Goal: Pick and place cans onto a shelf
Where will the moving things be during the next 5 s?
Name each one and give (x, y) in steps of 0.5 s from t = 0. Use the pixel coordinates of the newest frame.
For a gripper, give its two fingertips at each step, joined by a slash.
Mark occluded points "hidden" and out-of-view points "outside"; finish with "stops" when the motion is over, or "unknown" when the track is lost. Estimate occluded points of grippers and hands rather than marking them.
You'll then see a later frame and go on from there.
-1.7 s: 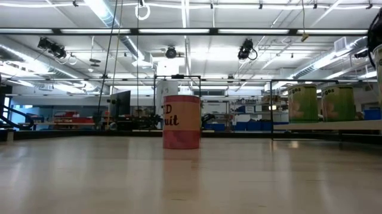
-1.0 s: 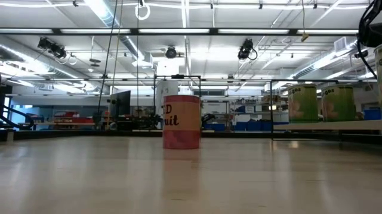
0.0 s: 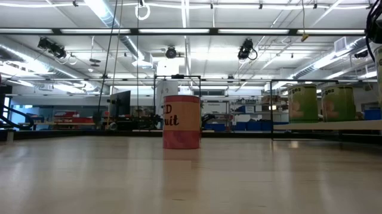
red and orange fruit can: (181, 122) (181, 122) (181, 122) (181, 122) (181, 122) (181, 122) (183, 122) (185, 122) (186, 122) (202, 113) (282, 66)
robot's left gripper: outside outside outside outside (130, 9)/outside (91, 55)/(90, 44) (91, 61)/(90, 51) (100, 59)/(100, 51) (111, 56)/(112, 51) (116, 57)/(119, 52) (120, 57)/(124, 52)
robot's right gripper: outside outside outside outside/(344, 15) (245, 3)/(230, 28) (180, 70)/(181, 83) (173, 96)/(174, 103) (176, 91)/(178, 102) (182, 95)/(180, 105) (183, 114)/(179, 122) (284, 37)/(248, 52)

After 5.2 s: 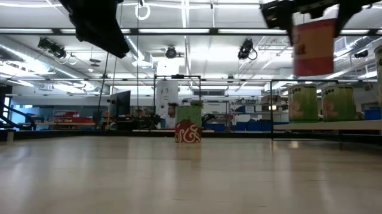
red and orange fruit can: (314, 48) (338, 92) (340, 98) (339, 98) (339, 98) (349, 99) (364, 100) stops
robot's left gripper: (125, 57)/(130, 53) (146, 47)/(154, 38) (150, 43)/(158, 34) (150, 43)/(158, 34) (151, 46)/(158, 36) (154, 49)/(159, 41) stops
robot's right gripper: (336, 35)/(293, 44) (362, 79)/(319, 84) (364, 89)/(318, 95) (353, 49)/(309, 63) (337, 63)/(331, 66) (342, 85)/(341, 85) (360, 88)/(360, 88) (337, 69)/(337, 69) (329, 81)/(329, 81) (334, 91)/(334, 91) (334, 91)/(334, 91)

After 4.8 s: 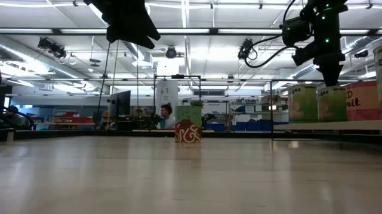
robot's left gripper: (155, 47)/(161, 39) (157, 45)/(163, 36) (165, 34)/(171, 25) (170, 18)/(175, 3) (169, 15)/(174, 0) (168, 7)/outside (167, 10)/outside (166, 12)/outside stops
robot's right gripper: (330, 92)/(330, 92) (324, 79)/(324, 79) (298, 81)/(298, 81) (297, 90)/(297, 90) (295, 84)/(295, 84) (344, 33)/(344, 33) outside outside outside outside outside

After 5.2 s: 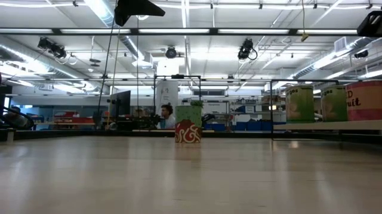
robot's left gripper: (165, 13)/outside (165, 14)/outside (165, 14)/outside (165, 14)/outside (165, 14)/outside (165, 13)/outside outside (132, 9)/outside (123, 22)/(125, 9) (125, 20)/(128, 6) outside
robot's right gripper: outside outside outside outside outside outside outside (187, 50)/(189, 54) (176, 97)/(184, 97) (180, 107)/(189, 110) (174, 111)/(184, 116)

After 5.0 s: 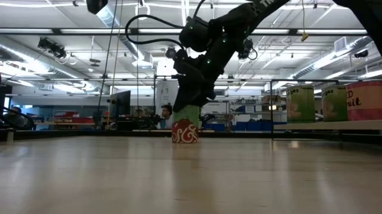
green and red spaghetti can: (186, 124) (239, 79) (292, 34) (315, 76) (328, 102) stops
robot's right gripper: (174, 111)/(184, 116) (200, 42)/(202, 58) (282, 19)/(283, 33) (315, 79)/(316, 84) (317, 91)/(319, 96) (313, 80)/(314, 85) (306, 51)/(305, 63) (333, 4)/(331, 18) outside outside (345, 19)/(345, 19)

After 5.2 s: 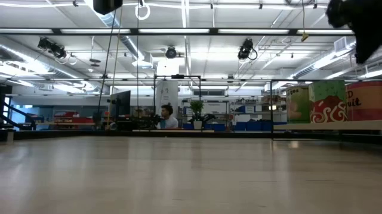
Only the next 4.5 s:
robot's right gripper: (360, 62)/(360, 62) (362, 84)/(363, 84) (367, 91)/(367, 91) (376, 88)/(376, 88) (375, 88)/(375, 88) (355, 76)/(356, 76) (327, 87)/(327, 87) (327, 88)/(327, 88) (319, 66)/(319, 66) outside

